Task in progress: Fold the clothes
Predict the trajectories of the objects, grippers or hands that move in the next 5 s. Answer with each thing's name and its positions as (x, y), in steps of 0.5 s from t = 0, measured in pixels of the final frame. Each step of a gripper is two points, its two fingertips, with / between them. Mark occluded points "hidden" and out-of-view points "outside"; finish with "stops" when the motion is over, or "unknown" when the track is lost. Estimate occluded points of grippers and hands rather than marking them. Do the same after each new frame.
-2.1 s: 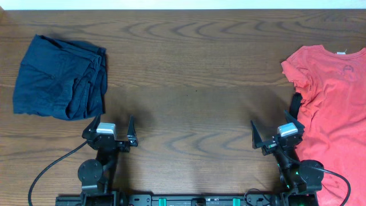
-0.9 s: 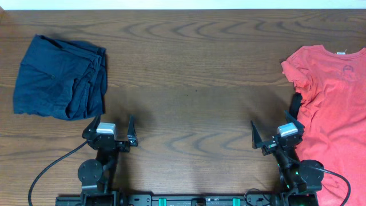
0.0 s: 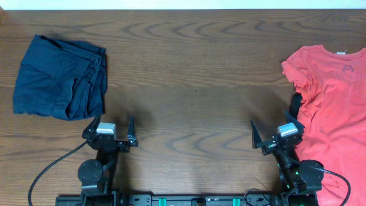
red t-shirt: (340, 125) (340, 125) (340, 125) (340, 125) (340, 125) (340, 125) (340, 124) (337, 120) (327, 116) (309, 122) (292, 129)
robot's left gripper: (103, 113)/(133, 116) (103, 113)/(133, 116) (103, 108)/(134, 113) (95, 87)/(128, 87) (99, 86)/(130, 84) (99, 85)/(130, 83) (99, 85)/(130, 83) (99, 85)/(130, 83) (79, 77)/(113, 73) (87, 74)/(120, 72) (188, 66)/(206, 77)
robot's right gripper: (252, 121)/(282, 111) (252, 120)/(283, 110) (253, 119)/(285, 106) (254, 86)/(283, 80) (256, 54)/(283, 55) (276, 51)/(301, 59) (286, 64)/(286, 64) (334, 22)/(334, 22) (212, 31)/(220, 26) (190, 59)/(215, 43) (283, 47)/(311, 54)

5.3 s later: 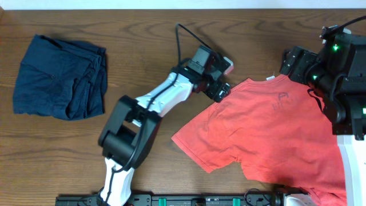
red t-shirt: (280, 133) (280, 131) (279, 130) (295, 120) (240, 107) (210, 104) (202, 105) stops
black garment: hidden hidden hidden hidden (335, 135) (335, 135) (335, 135) (342, 138) (347, 143) stops
robot's left gripper: (216, 79)/(231, 93) (226, 93)/(236, 104) (228, 93)/(228, 93) (242, 42)/(243, 43) (150, 22)/(151, 22) (121, 37)/(141, 42) (147, 55)/(165, 63) (152, 59)/(173, 69) stops
robot's right gripper: (284, 53)/(311, 62) (281, 54)/(308, 64) (281, 55)/(309, 65) (285, 55)/(313, 66) (285, 56)/(316, 67) (279, 72)/(290, 76) (291, 104)/(291, 104) (340, 115)/(340, 115) (331, 68)/(341, 78) (237, 83)/(256, 79) (234, 92)/(244, 89)

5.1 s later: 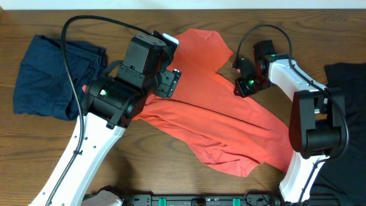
red t-shirt: (202, 105) (210, 95) (229, 73) (229, 73) (229, 73) (227, 74) (221, 79) (216, 89) (213, 97) (212, 97) (207, 99)
robot's left gripper: (150, 60)/(174, 72) (150, 60)/(175, 72) (147, 60)/(173, 72) (137, 79)/(160, 87) (136, 101)/(153, 104) (148, 115)/(148, 115) (148, 122)/(149, 122) (135, 150)/(138, 150) (134, 95)/(155, 92) (143, 102)/(146, 102) (114, 116)/(115, 115)
robot's right gripper: (235, 93)/(237, 92) (247, 31)/(247, 31) (264, 17)/(287, 21) (233, 59)/(256, 62) (254, 63)/(281, 69) (263, 62)/(290, 70) (262, 79)/(287, 87) stops

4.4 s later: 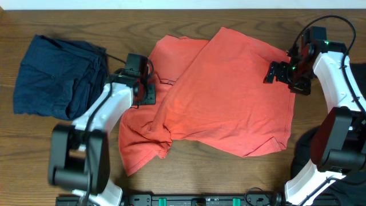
red t-shirt: (213, 97) (210, 98) (196, 102) (193, 103) (193, 103) (197, 103) (217, 98) (222, 97) (221, 97) (210, 106) (207, 113)
robot's left gripper: (141, 98)/(151, 98) (123, 110)/(123, 110) (109, 131)/(110, 130) (122, 109)/(127, 107) (140, 108)/(147, 107) (140, 106)/(148, 105) (138, 92)/(149, 92) (137, 81)/(148, 81) (144, 102)/(144, 102) (132, 131)/(132, 131) (128, 141)/(137, 137)
robot's right gripper: (264, 81)/(289, 90) (264, 81)/(289, 90) (272, 63)/(297, 70) (282, 46)/(300, 52) (273, 52)/(284, 55) (287, 52)/(287, 52) (323, 39)/(339, 49) (252, 47)/(267, 50) (230, 53)/(248, 54) (232, 51)/(251, 51) (235, 50)/(256, 51)

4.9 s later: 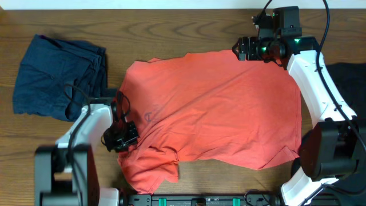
red t-shirt: (207, 113) (207, 113) (207, 113) (207, 113) (207, 114) (210, 119) (212, 122) (212, 122) (211, 122) (209, 120) (208, 120)
robot's left gripper: (130, 148)/(137, 145) (126, 84)/(136, 82) (129, 51)/(146, 50) (136, 59)/(149, 59) (147, 66)/(149, 66) (144, 77)/(145, 77) (143, 112)/(152, 111) (149, 92)/(160, 92) (151, 93)/(152, 93) (154, 61)/(155, 61) (141, 70)/(154, 71)
robot's right gripper: (234, 50)/(254, 50) (235, 57)/(253, 58) (218, 66)/(236, 65) (220, 66)/(238, 65) (220, 66)/(239, 64) (221, 68)/(239, 67) (220, 68)/(240, 67) (220, 68)/(240, 67) (220, 68)/(240, 67) stops

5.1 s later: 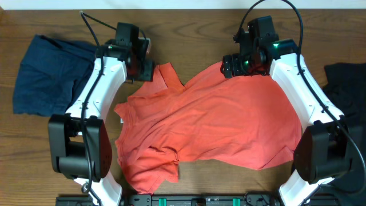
red t-shirt: (208, 120) (208, 120) (208, 119) (205, 113) (196, 103) (193, 100) (192, 100) (193, 98) (220, 93) stops
robot's left gripper: (140, 73)/(153, 75) (155, 85)/(167, 88) (159, 88)/(160, 89) (158, 52)/(159, 52) (107, 10)/(127, 9) (112, 59)/(138, 58) (114, 71)/(142, 69) (116, 78)/(143, 76) (118, 81)/(142, 80) (139, 112)/(144, 111) (123, 108)/(125, 108)
robot's right gripper: (221, 70)/(243, 68) (221, 70)/(244, 68) (221, 70)/(244, 68) (223, 57)/(245, 55) (227, 51)/(251, 51) (254, 54)/(275, 56) (264, 66)/(282, 70) (274, 68)/(274, 68) (310, 64)/(321, 72) (297, 50)/(308, 57) (264, 54)/(279, 58)

